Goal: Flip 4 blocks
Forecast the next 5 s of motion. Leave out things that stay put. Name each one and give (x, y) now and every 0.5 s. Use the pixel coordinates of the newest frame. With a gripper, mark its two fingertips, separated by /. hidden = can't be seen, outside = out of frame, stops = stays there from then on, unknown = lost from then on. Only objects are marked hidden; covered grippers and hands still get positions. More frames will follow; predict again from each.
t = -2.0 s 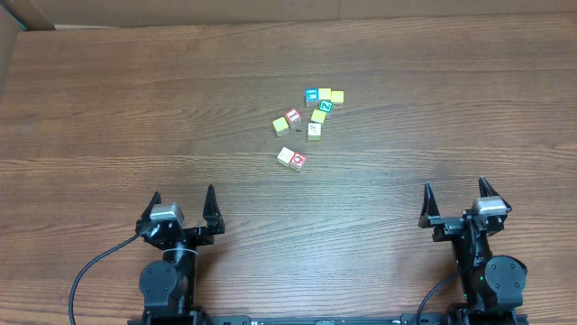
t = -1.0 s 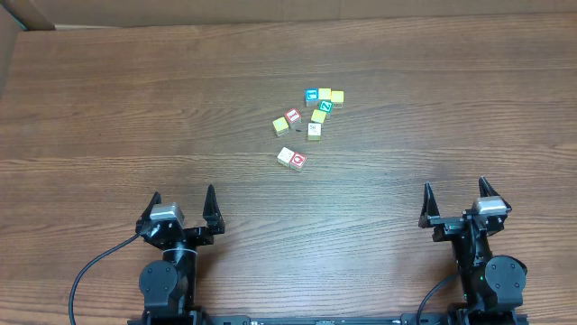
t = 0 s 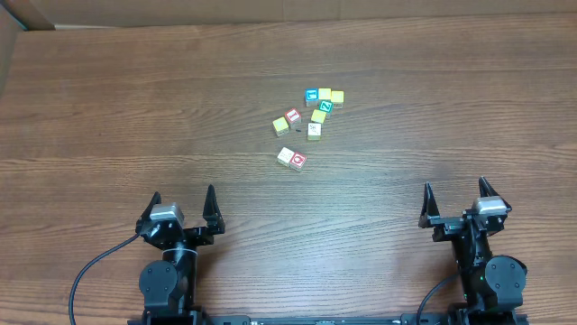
robot's left gripper: (161, 194)/(208, 188) (161, 194)/(208, 188) (161, 194)/(208, 188) (161, 194)/(208, 188) (163, 194)/(209, 189) (145, 183)/(200, 181) (172, 132)/(221, 128) (209, 142)/(249, 132) (237, 146)/(265, 142) (250, 150)/(250, 150) (263, 157)/(267, 157)

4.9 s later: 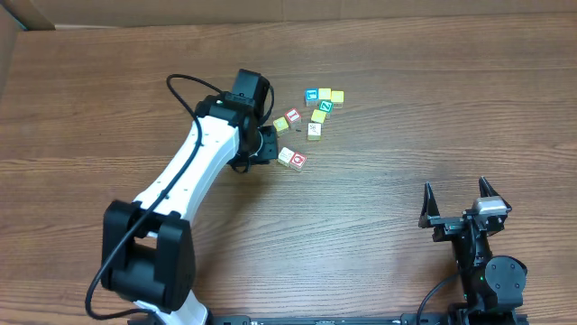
robot's left gripper: (260, 157)/(265, 157) (265, 147)/(265, 147) (263, 156)/(268, 155) (267, 156)/(268, 156) (273, 154)/(273, 154) (271, 163)/(271, 163) (274, 142)/(274, 142) (282, 165)/(282, 165) (274, 163)/(278, 162) (180, 131)/(220, 114) (156, 135)/(195, 114)

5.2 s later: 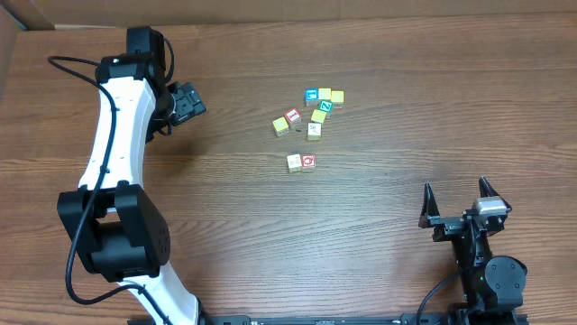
robot's right gripper: (428, 184)/(479, 179) (428, 184)/(480, 178) (414, 188)/(463, 174) (425, 134)/(476, 125) (397, 105)/(435, 108) (337, 136)/(361, 137) (307, 145)/(330, 143) (306, 150)/(330, 151) (302, 164)/(326, 163) (303, 163)/(323, 163) (307, 161)/(321, 161)

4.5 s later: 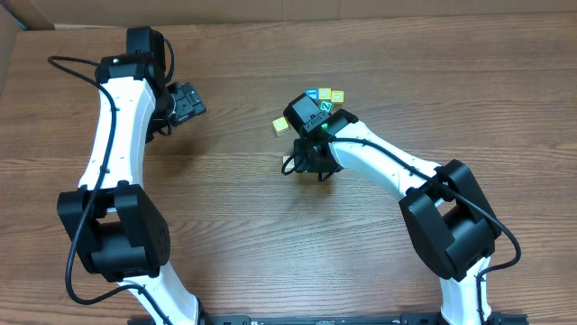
white block with blue P face: (289, 163) (289, 163) (289, 163) (289, 163) (289, 163) (289, 163) (289, 163) hidden hidden (306, 190) (302, 202)
robot's right gripper: (303, 163)/(323, 163) (307, 161)/(321, 161) (317, 167)/(326, 166) (326, 200)/(339, 199) (310, 206)/(345, 203) (292, 148)/(320, 147) (274, 158)/(301, 156) (284, 160)/(301, 159) (295, 169)/(307, 168) (299, 190)/(312, 189) (299, 199)/(312, 196)

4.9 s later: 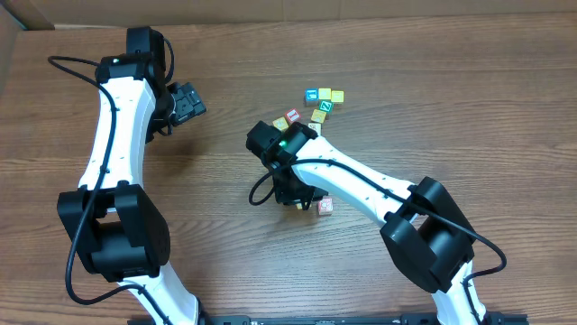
white block with blue P face: (302, 201) (304, 205) (305, 209) (307, 212) (308, 209) (311, 208) stops
robot's right gripper: (298, 198)/(311, 196) (297, 199)/(315, 196) (288, 193)/(299, 191) (286, 216)/(287, 216) (295, 216)/(296, 216) (298, 211)/(301, 210) (300, 207)/(303, 206) (296, 199)/(305, 196) (318, 100)/(340, 104) (301, 116)/(324, 118) (306, 125)/(326, 126)

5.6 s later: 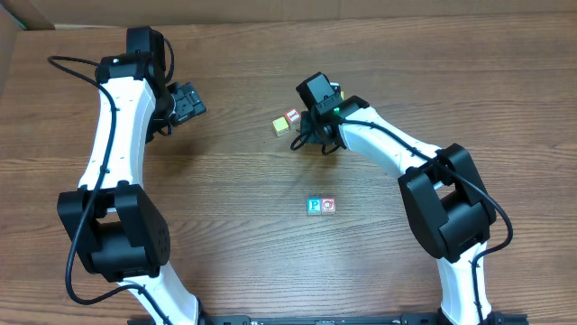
white block with yellow side: hidden hidden hidden hidden (301, 181) (292, 209) (296, 213) hidden hidden hidden hidden
robot's right gripper: (310, 131)/(325, 131) (312, 132)/(322, 132) (308, 132)/(321, 133) (315, 142)/(327, 142) (294, 178)/(307, 176) (285, 207)/(298, 205) (279, 206)/(303, 202) (277, 210)/(280, 209) (284, 217)/(287, 216) (285, 219)/(288, 218) (288, 212)/(291, 211)

